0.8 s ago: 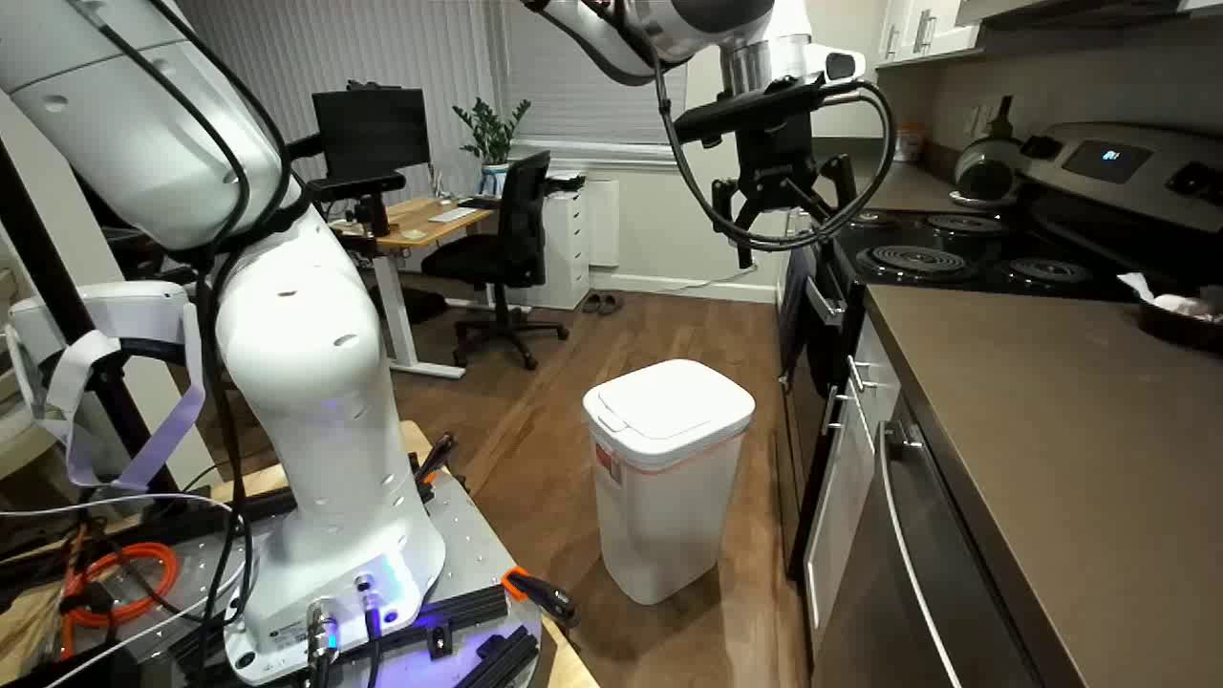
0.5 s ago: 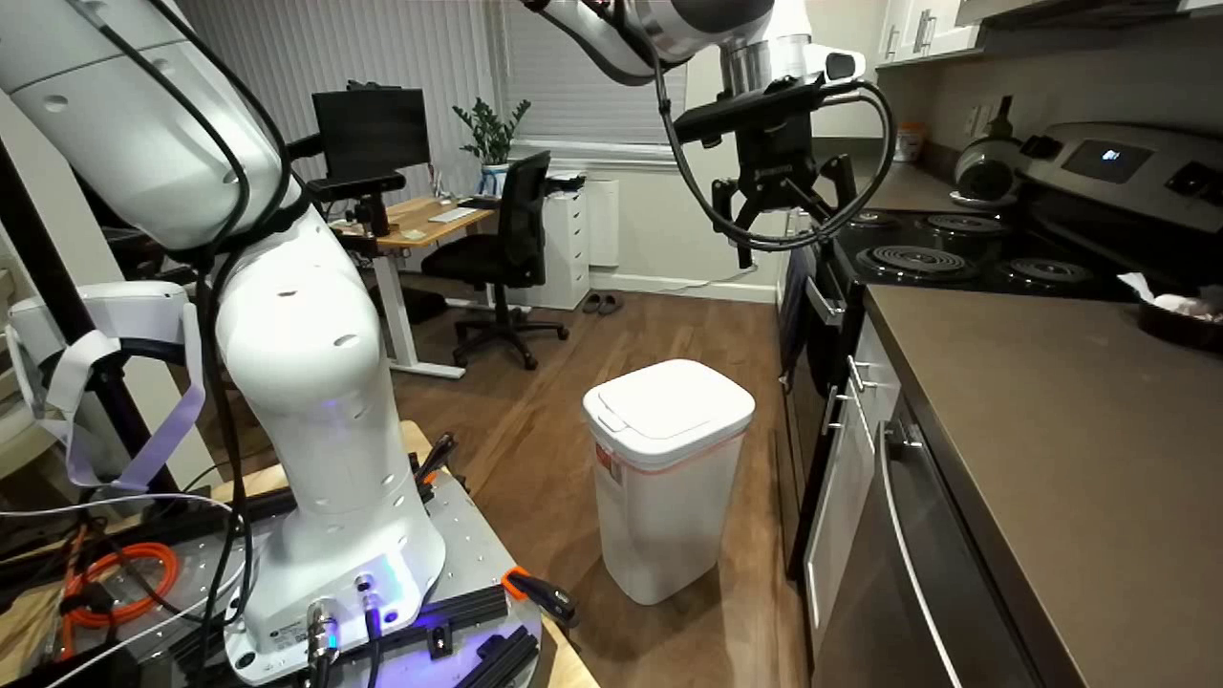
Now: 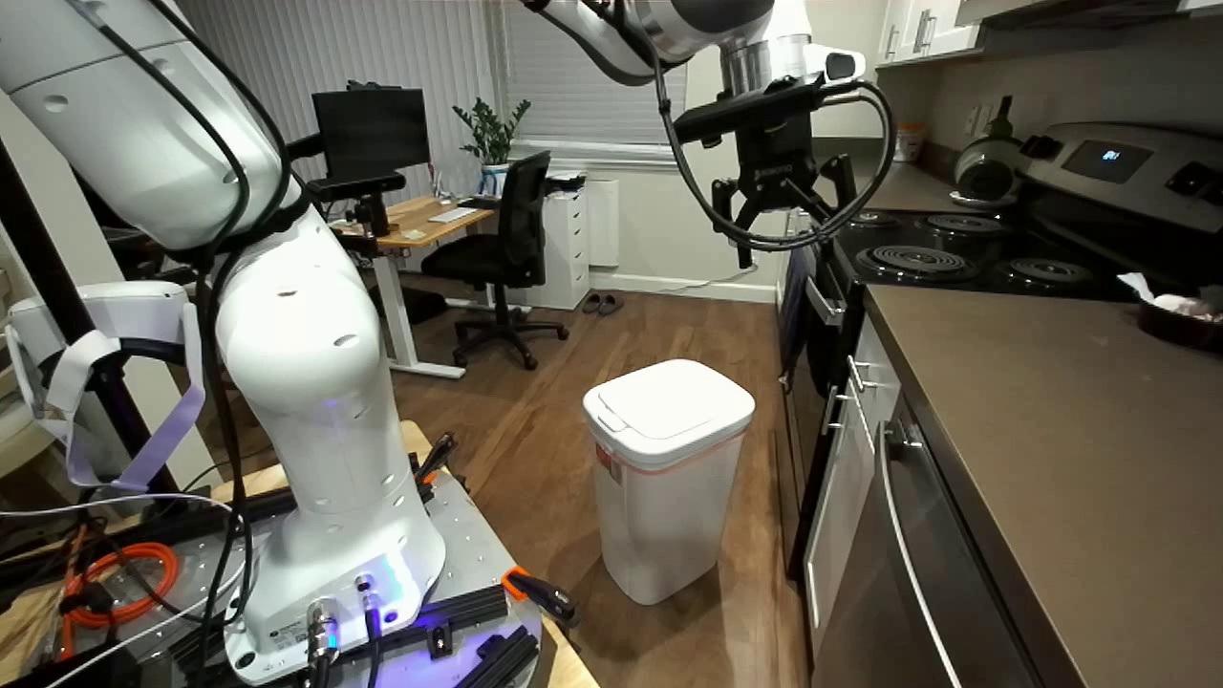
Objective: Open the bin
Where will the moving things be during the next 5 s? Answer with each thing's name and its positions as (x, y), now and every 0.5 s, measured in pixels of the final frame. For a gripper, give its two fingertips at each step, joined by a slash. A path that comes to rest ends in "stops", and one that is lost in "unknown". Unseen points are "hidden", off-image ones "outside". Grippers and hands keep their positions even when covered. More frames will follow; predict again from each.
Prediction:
gripper: (826, 261)/(751, 267) (819, 275)/(751, 277) (774, 300)/(723, 291) (751, 316)/(709, 303) (739, 330)/(700, 316) (739, 330)/(700, 315) (716, 351)/(681, 334) (665, 372)/(640, 352) (644, 386)/(625, 366) (638, 404)/(620, 384) (621, 410)/(612, 399)

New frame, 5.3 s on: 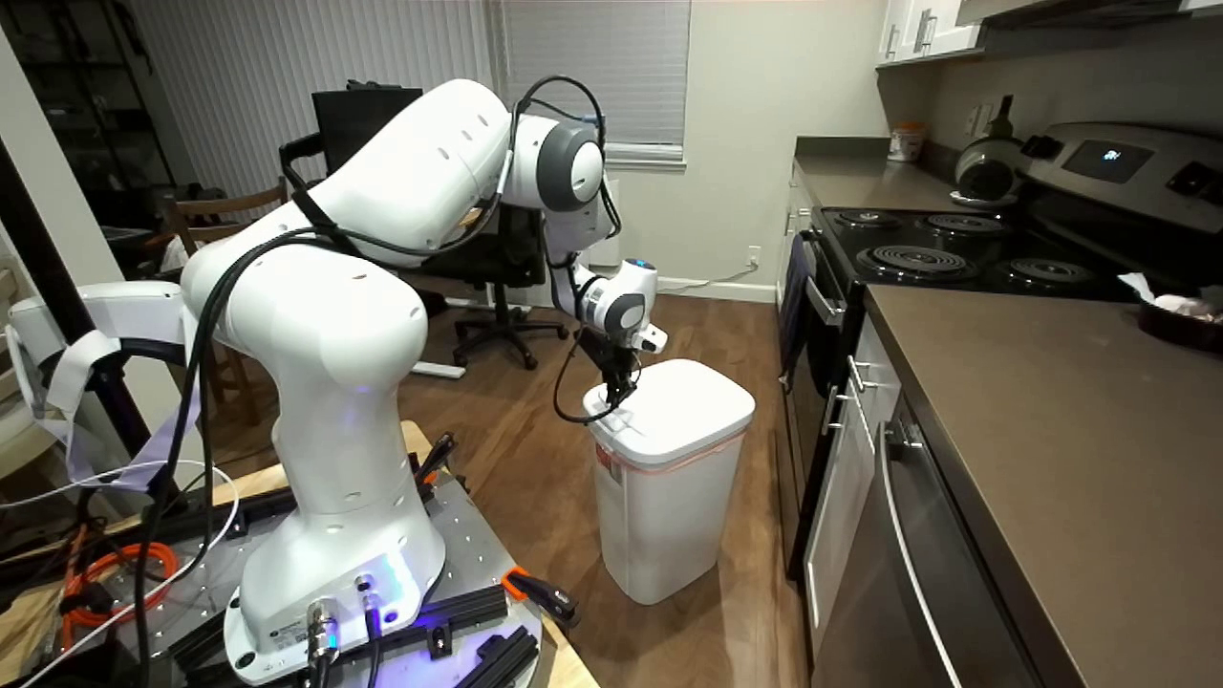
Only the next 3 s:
white bin lid: (669, 401) (670, 399) (683, 367) (715, 344) stops
gripper: (614, 408)/(610, 403) (608, 412)/(608, 412) (607, 413)/(606, 412) (602, 392)/(601, 390) (588, 370)/(587, 369) (596, 359)/(593, 354) (602, 365)/(589, 349)

